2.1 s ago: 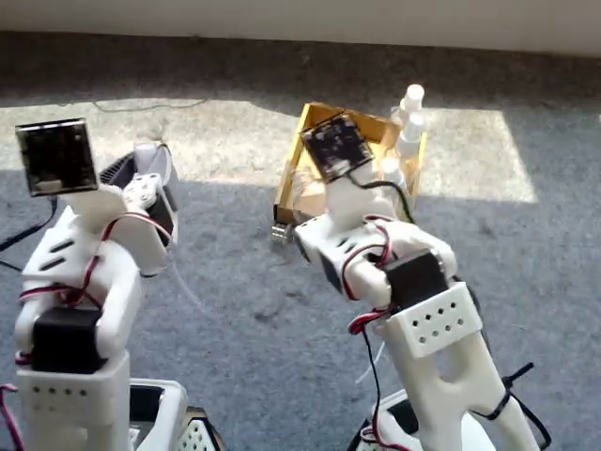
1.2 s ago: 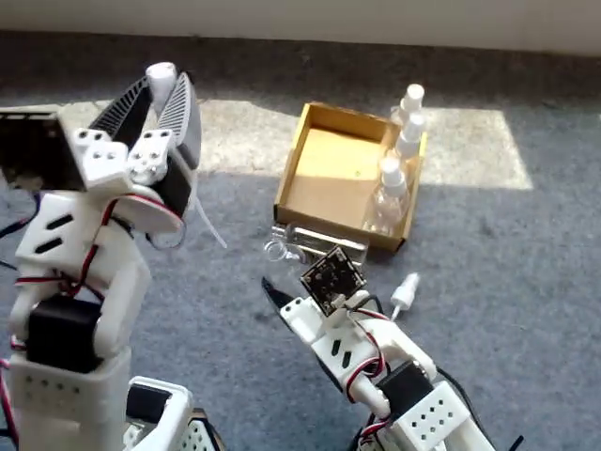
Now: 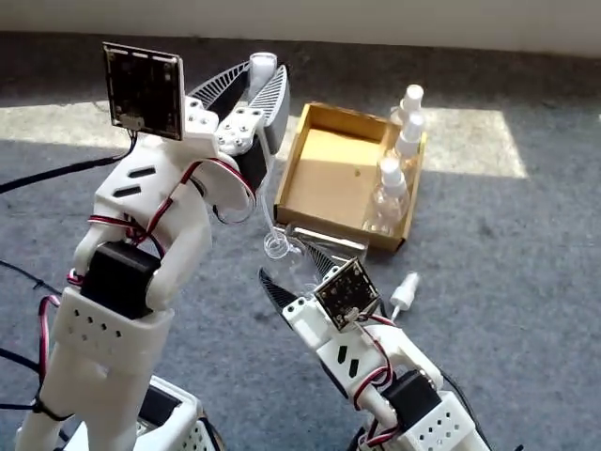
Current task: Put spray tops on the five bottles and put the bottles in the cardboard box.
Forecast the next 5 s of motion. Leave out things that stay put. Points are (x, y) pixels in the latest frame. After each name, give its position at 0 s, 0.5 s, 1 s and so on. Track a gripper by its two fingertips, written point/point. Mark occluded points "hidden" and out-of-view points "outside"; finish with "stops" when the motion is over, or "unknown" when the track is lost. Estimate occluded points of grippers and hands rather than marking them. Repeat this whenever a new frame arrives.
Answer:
clear plastic bottle: (297, 272) (297, 273) (297, 273) (297, 273) (297, 273) (297, 273) (297, 273) (297, 273) (297, 273) (301, 271) (311, 264)
white spray top with tube: (260, 94) (269, 109) (280, 115) (284, 111) (285, 105) (281, 98) (269, 90) (276, 102) (293, 134) (293, 182) (291, 216)
left gripper: (252, 61)/(284, 65) (263, 75)/(293, 82) (277, 82)/(306, 89) (281, 77)/(310, 85) (282, 71)/(312, 78) (278, 63)/(308, 72) (265, 55)/(296, 65) (273, 68)/(304, 79) (293, 103)/(321, 114) (293, 154)/(319, 164) (285, 195)/(314, 204)
right gripper: (261, 269)/(302, 241) (260, 270)/(303, 243) (260, 271)/(303, 243) (260, 271)/(303, 243) (260, 271)/(303, 243) (260, 271)/(303, 243) (260, 271)/(303, 243) (260, 271)/(303, 243) (260, 271)/(303, 243) (265, 268)/(309, 241) (278, 260)/(322, 235)

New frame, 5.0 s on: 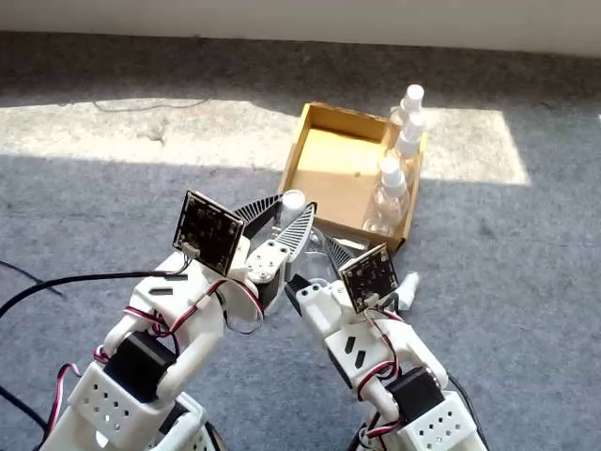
clear plastic bottle: (311, 264) (317, 256) (317, 256) (317, 256) (317, 256) (325, 253) (316, 194) (287, 197) (285, 188) (295, 142) (299, 99)
white spray top with tube: (291, 216) (303, 203) (301, 204) (302, 204) (306, 206) (317, 205) (305, 136) (276, 141) (279, 136) (294, 91) (300, 50)
left gripper: (285, 195)/(314, 204) (278, 176)/(322, 195) (264, 166)/(309, 183) (239, 150)/(285, 164) (258, 155)/(301, 174) (217, 126)/(266, 140) (209, 200)/(262, 212) (237, 239)/(290, 255) (229, 236)/(286, 250) (218, 233)/(283, 241) (214, 233)/(282, 242)
right gripper: (278, 260)/(322, 235) (281, 246)/(329, 220) (281, 245)/(328, 219) (281, 237)/(326, 219) (283, 236)/(328, 219) (289, 225)/(336, 213) (282, 175)/(327, 159) (253, 181)/(298, 164) (252, 174)/(298, 160) (264, 129)/(313, 120) (271, 93)/(318, 84)

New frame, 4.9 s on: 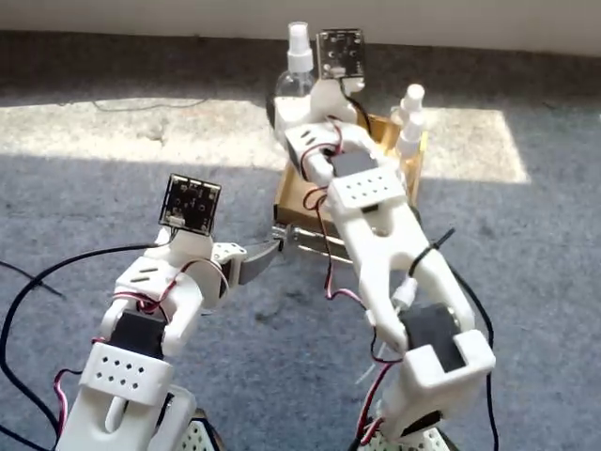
clear plastic bottle: (298, 102) (303, 86) (302, 64) (439, 154) (492, 206) (485, 223) (474, 233) (463, 244) stops
white spray top with tube: (300, 53) (302, 38) (301, 11) (435, 84) (497, 145) (496, 174) (485, 188) (473, 201) stops
left gripper: (214, 233)/(282, 241) (214, 233)/(282, 242) (214, 233)/(282, 242) (214, 233)/(282, 242) (187, 214)/(261, 219) (192, 193)/(262, 196) (230, 177)/(284, 182) (269, 162)/(307, 169) (282, 164)/(295, 168) (282, 164)/(292, 167) (277, 163)/(287, 166)
right gripper: (269, 96)/(316, 86) (279, 81)/(323, 72) (270, 54)/(322, 46) (405, 133)/(461, 131) (462, 189)/(514, 192) (457, 212)/(506, 218) (445, 224)/(495, 230) (433, 236)/(485, 242) stops

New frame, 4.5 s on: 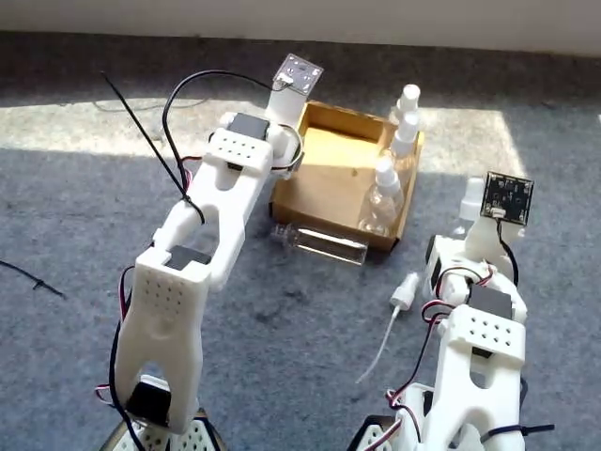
clear plastic bottle: (463, 244) (463, 244) (463, 244) (463, 244) (463, 244) (463, 244) (463, 244) (463, 244) (463, 244) (463, 244) (445, 224)
white spray top with tube: (473, 201) (473, 201) (473, 201) (473, 201) (473, 201) (473, 201) (473, 201) (473, 201) (473, 201) (473, 201) (452, 175)
cardboard box: (347, 175) (342, 174) (338, 173) (335, 173) (332, 172) (329, 170) (326, 166) (323, 164) stops
clear bottle with spray top: (382, 198) (377, 197) (372, 196) (371, 196) (368, 193) (367, 190) (365, 184) (363, 180) stops
clear bottle with spray top: (398, 155) (393, 154) (389, 153) (387, 152) (383, 149) (379, 144) (374, 138) (370, 134) stops
clear bottle with spray top: (398, 126) (393, 124) (387, 122) (384, 121) (380, 118) (374, 115) (367, 109) (362, 105) stops
left gripper: (282, 164)/(292, 167) (277, 163)/(287, 166) (272, 162)/(283, 164) (270, 162)/(280, 164) (267, 161)/(277, 163) (264, 160)/(274, 162) (260, 159)/(270, 161) (251, 159)/(268, 163) (237, 163)/(270, 170) (231, 137)/(272, 142) (171, 94)/(222, 92)
right gripper: (433, 236)/(485, 242) (433, 236)/(485, 242) (433, 236)/(485, 242) (433, 236)/(485, 242) (433, 236)/(485, 242) (433, 236)/(485, 242) (433, 236)/(485, 242) (433, 236)/(485, 242) (433, 236)/(485, 242) (433, 236)/(485, 242) (417, 205)/(468, 209)

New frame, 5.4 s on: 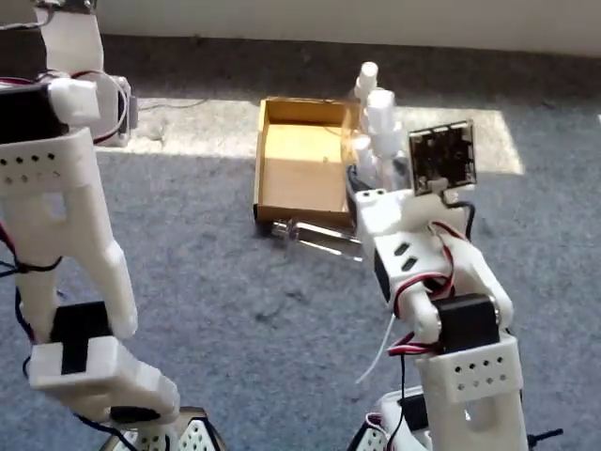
clear plastic bottle: (388, 191) (315, 116) (298, 108) (282, 99) (284, 110) (287, 122) (287, 128) (285, 130) (286, 133) (289, 136) (291, 139)
white spray top with tube: (383, 128) (306, 58) (291, 54) (275, 49) (279, 62) (283, 75) (283, 82) (280, 85) (282, 88) (287, 91) (289, 94)
left gripper: (85, 115)/(134, 110) (120, 225)/(156, 227) (129, 241)/(161, 242) (137, 256)/(165, 257) stops
right gripper: (351, 166)/(404, 160) (281, 107)/(332, 93) (267, 96)/(316, 84) (254, 85)/(300, 75) (259, 96)/(304, 87) (264, 107)/(307, 98) (264, 113)/(307, 104) (261, 116)/(304, 106) (261, 115)/(307, 106) (263, 111)/(313, 105) (265, 114)/(325, 105)

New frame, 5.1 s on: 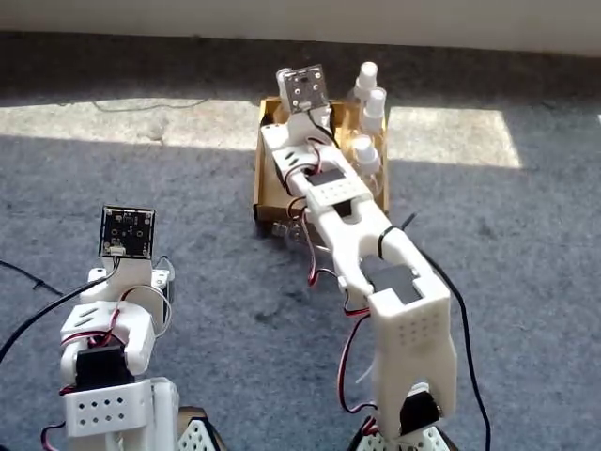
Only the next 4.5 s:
right gripper: (265, 115)/(328, 105) (253, 22)/(329, 21) (285, 174)/(335, 143) (305, 264)/(330, 223) (306, 263)/(326, 226) (306, 263)/(326, 226) (301, 255)/(323, 222) (299, 254)/(320, 224) (303, 257)/(319, 227) (297, 255)/(319, 226)

